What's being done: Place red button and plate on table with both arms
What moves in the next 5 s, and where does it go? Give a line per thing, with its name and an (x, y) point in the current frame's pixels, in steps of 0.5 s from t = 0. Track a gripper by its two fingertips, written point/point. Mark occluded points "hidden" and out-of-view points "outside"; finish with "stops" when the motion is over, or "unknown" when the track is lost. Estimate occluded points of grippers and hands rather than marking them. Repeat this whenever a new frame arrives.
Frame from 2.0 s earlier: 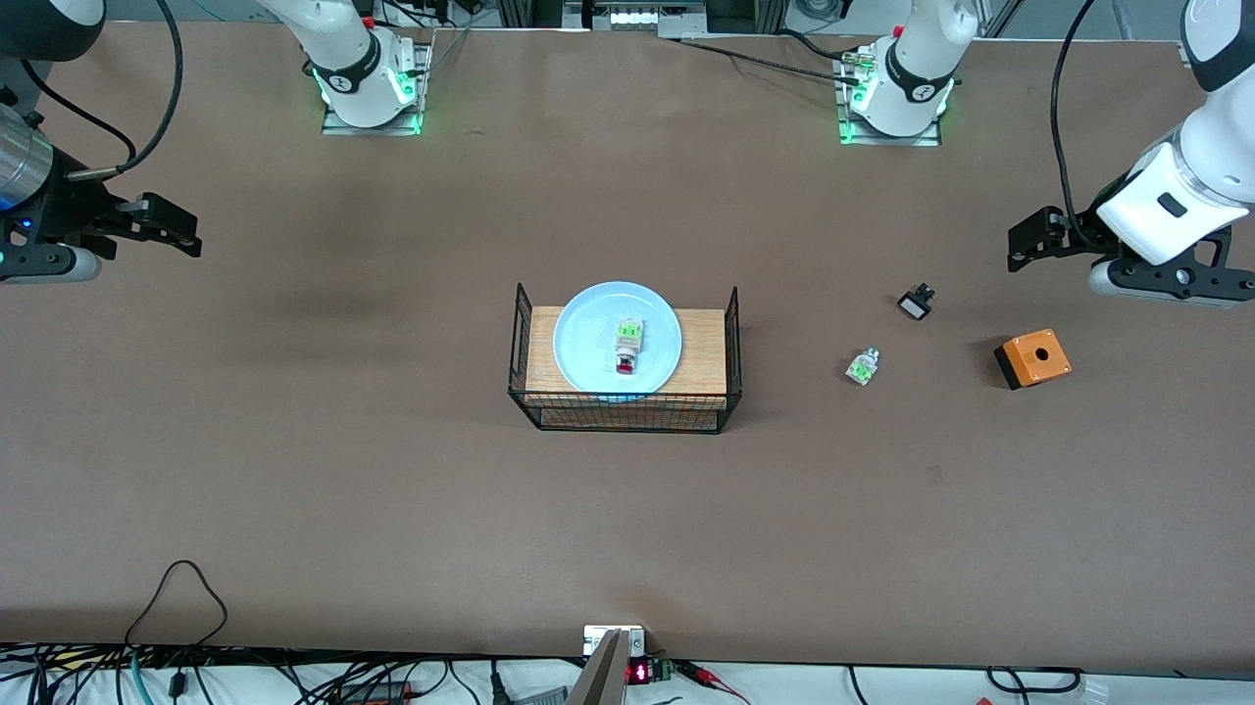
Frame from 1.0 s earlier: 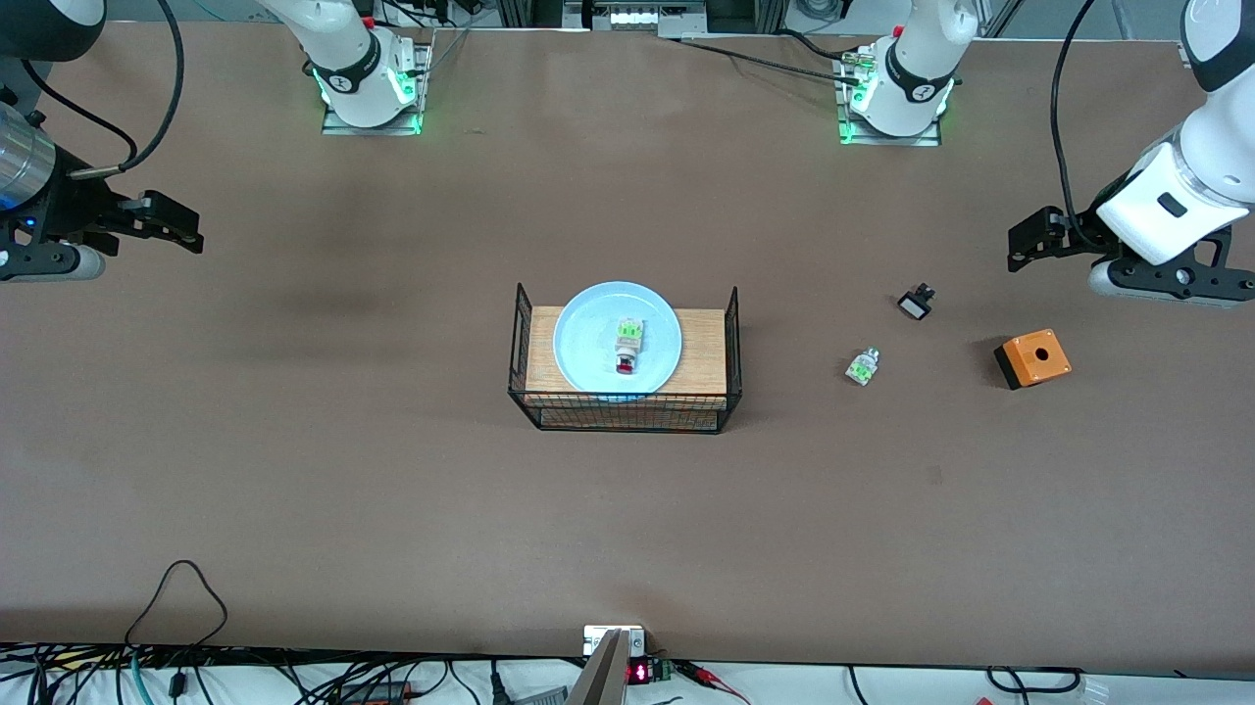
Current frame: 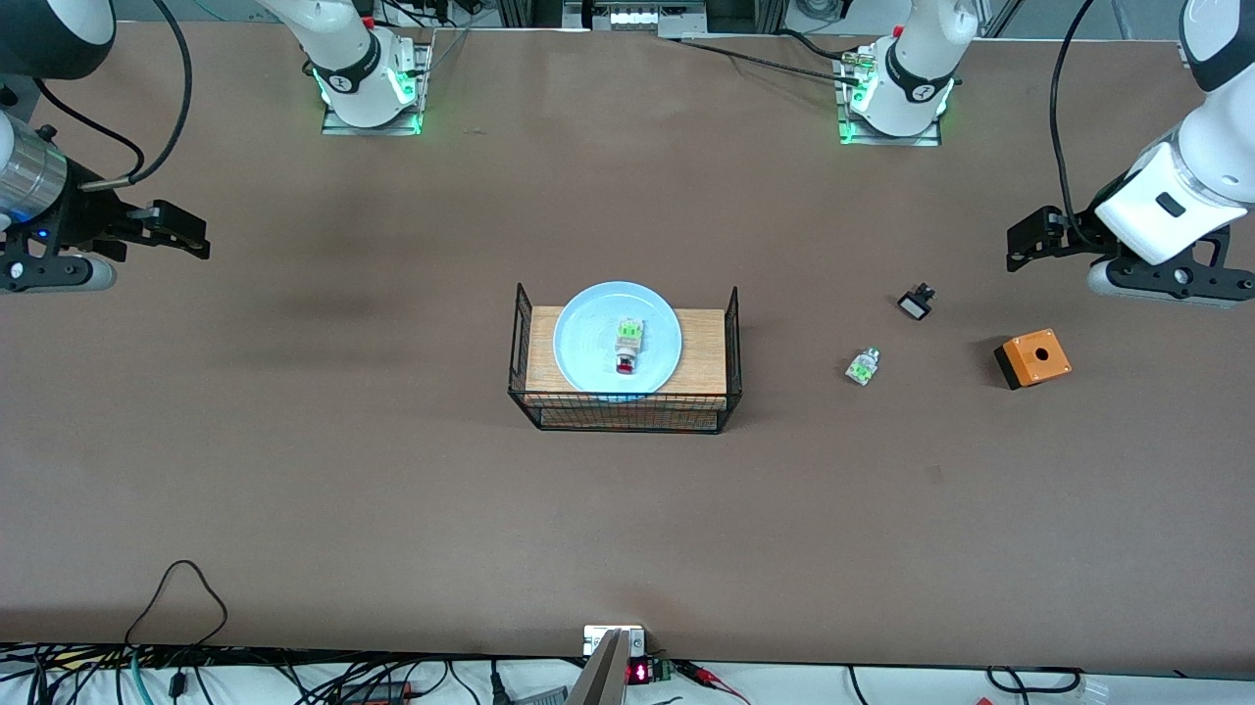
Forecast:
robot's left gripper: (1011, 265)/(1089, 274) (913, 246)/(986, 267) (754, 261)/(823, 282) (613, 313)/(677, 316) (596, 336)/(656, 337) (602, 336)/(646, 338) (617, 335)/(643, 336) (695, 284)/(724, 284) (863, 343)/(893, 352) (929, 395)/(953, 406) (956, 419)/(975, 434)
robot's right gripper: (128, 253)/(204, 252) (134, 257)/(210, 255) (134, 257)/(210, 255) (134, 257)/(210, 255) (134, 257)/(210, 255) (138, 261)/(213, 260) (137, 263)/(212, 261) (133, 270)/(209, 268) (134, 265)/(210, 264) (269, 228)/(335, 248) (428, 234)/(481, 269)

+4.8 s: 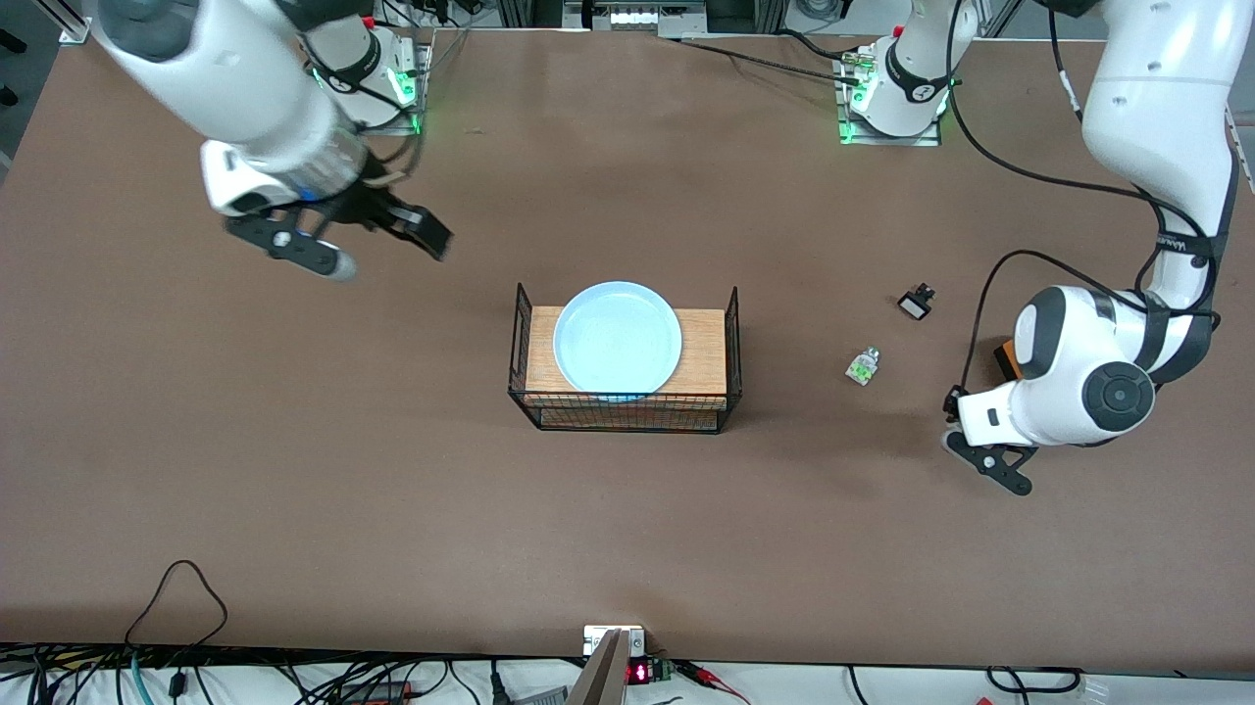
light blue plate: (618, 341) (618, 341) (618, 341) (618, 341) (618, 341) (618, 341) (618, 341) (615, 337) (613, 330) (580, 323) (523, 316)
robot's left gripper: (950, 417)/(971, 431) (941, 412)/(960, 427) (937, 398)/(981, 433) (952, 345)/(1011, 375) (996, 290)/(1070, 315) (1010, 290)/(1085, 313) (1016, 314)/(1093, 338) stops
robot's right gripper: (377, 227)/(438, 255) (469, 231)/(516, 272) (515, 225)/(560, 268) (546, 260)/(583, 305) (569, 274)/(603, 319) (568, 274)/(601, 317) (577, 287)/(592, 305) (580, 292)/(585, 298) (570, 289)/(572, 290) (592, 264)/(593, 265) (585, 235)/(586, 237)

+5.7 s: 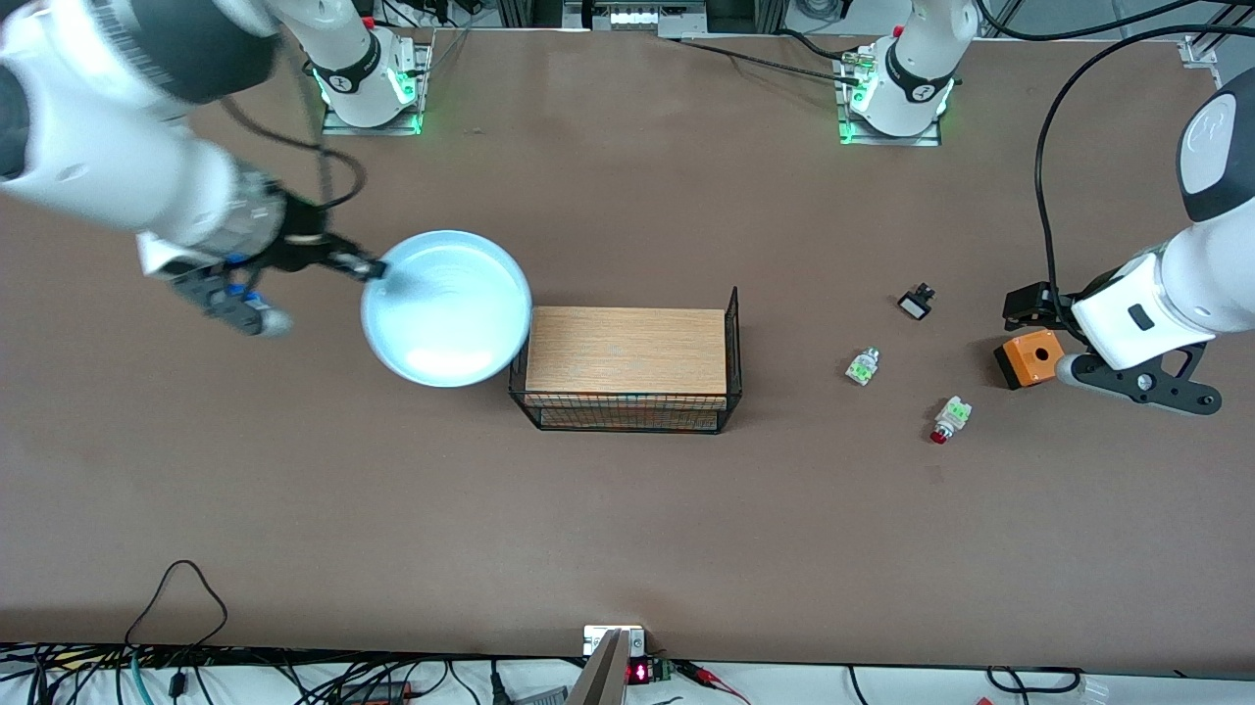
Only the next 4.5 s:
light blue plate: (447, 307) (341, 307) (336, 323) (347, 327) stops
robot's left gripper: (1010, 323)/(1087, 343) (1009, 323)/(1086, 343) (1009, 323)/(1085, 343) (1011, 323)/(1087, 343) (1013, 324)/(1090, 343) (1008, 312)/(1084, 322) (1019, 275)/(1099, 281) stops
robot's right gripper: (373, 272)/(375, 273) (262, 293)/(265, 293) (268, 318)/(270, 318) (287, 327)/(289, 326) (281, 328)/(286, 326) (260, 328)/(302, 324) (248, 320)/(311, 319) (157, 308)/(229, 311) (96, 297)/(172, 300) (101, 270)/(176, 272)

